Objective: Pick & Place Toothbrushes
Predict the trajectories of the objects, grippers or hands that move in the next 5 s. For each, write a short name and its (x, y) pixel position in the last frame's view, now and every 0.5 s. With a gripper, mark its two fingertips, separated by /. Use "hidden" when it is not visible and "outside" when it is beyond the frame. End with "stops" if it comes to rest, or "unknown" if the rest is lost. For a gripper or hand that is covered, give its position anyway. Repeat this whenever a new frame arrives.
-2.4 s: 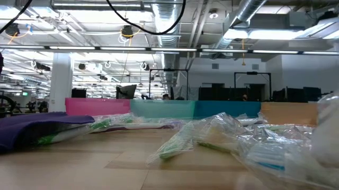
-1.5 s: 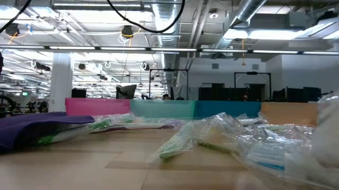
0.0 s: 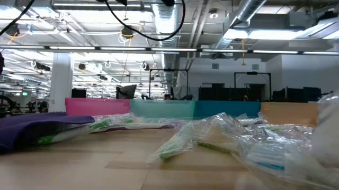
wrapped white toothbrush: hidden hidden (141, 65) (118, 89) (114, 98) hidden hidden hidden hidden hidden hidden
robot's left gripper: outside (190, 10)/(190, 9) (145, 73)/(145, 73) (122, 92)/(122, 92) (121, 104)/(121, 104) (117, 115)/(117, 115) (115, 119)/(117, 118) (113, 119)/(119, 117) (115, 100)/(127, 94) (127, 63)/(135, 54) (141, 40)/(147, 27)

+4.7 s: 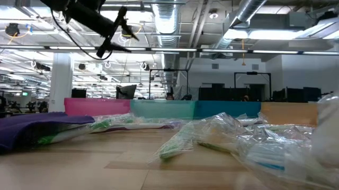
wrapped green and white toothbrush: (83, 129) (83, 129) (83, 129) (83, 129) (83, 129) (83, 129) (83, 129) (83, 129) (83, 129) (83, 129) (86, 121)
robot's left gripper: (133, 51)/(139, 41) (144, 34)/(149, 19) (143, 11)/outside outside (90, 17)/outside (78, 97)/(95, 85) (100, 106)/(117, 92) (115, 108)/(132, 95) (108, 124)/(126, 113) (106, 132)/(124, 123) (119, 125)/(122, 124)

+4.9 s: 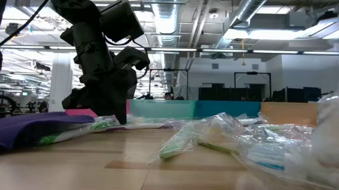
wrapped green and white toothbrush: (83, 129) (102, 86) (116, 51) (123, 27) (130, 4) (129, 16) (136, 7) (143, 4) (147, 2) hidden hidden
purple cloth: (33, 128) (26, 116) (25, 113) (32, 121) (38, 130) stops
robot's left gripper: (116, 128)/(123, 124) (135, 92)/(135, 92) (147, 42)/(147, 42) outside (152, 1)/(152, 1) (150, 6)/(150, 6) (153, 1)/(153, 0) outside outside outside outside

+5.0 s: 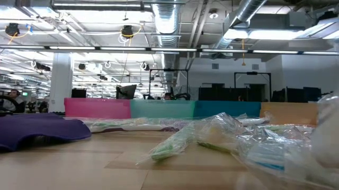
robot's right gripper: outside outside outside outside outside outside outside outside (213, 2)/(214, 4) (251, 53)/(253, 54) (259, 81)/(261, 82)

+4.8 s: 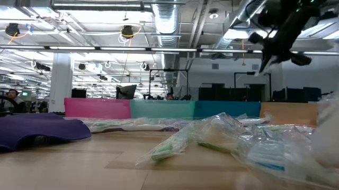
wrapped green and white toothbrush: (270, 66) (266, 86) (264, 98) hidden hidden hidden hidden hidden hidden hidden hidden
robot's left gripper: outside outside outside outside outside outside outside outside (160, 2)/outside (127, 43)/(128, 25) (100, 89)/(99, 88)
robot's right gripper: (260, 74)/(262, 74) (260, 91)/(261, 91) (259, 109)/(261, 109) (259, 121)/(261, 121) (257, 123)/(262, 123) (253, 115)/(261, 115) (251, 86)/(258, 87) (240, 40)/(245, 46) outside outside outside

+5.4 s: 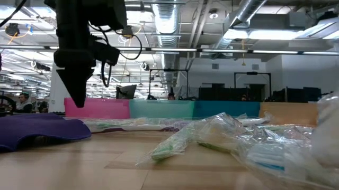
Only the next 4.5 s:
wrapped red and white toothbrush: (69, 123) (69, 123) (69, 123) (70, 123) (82, 104) (105, 64) hidden hidden hidden hidden
robot's left gripper: (82, 104)/(82, 107) (89, 101)/(90, 103) (89, 112)/(91, 116) (84, 124)/(84, 130) (89, 119)/(89, 119) (125, 46)/(126, 46) outside outside outside outside

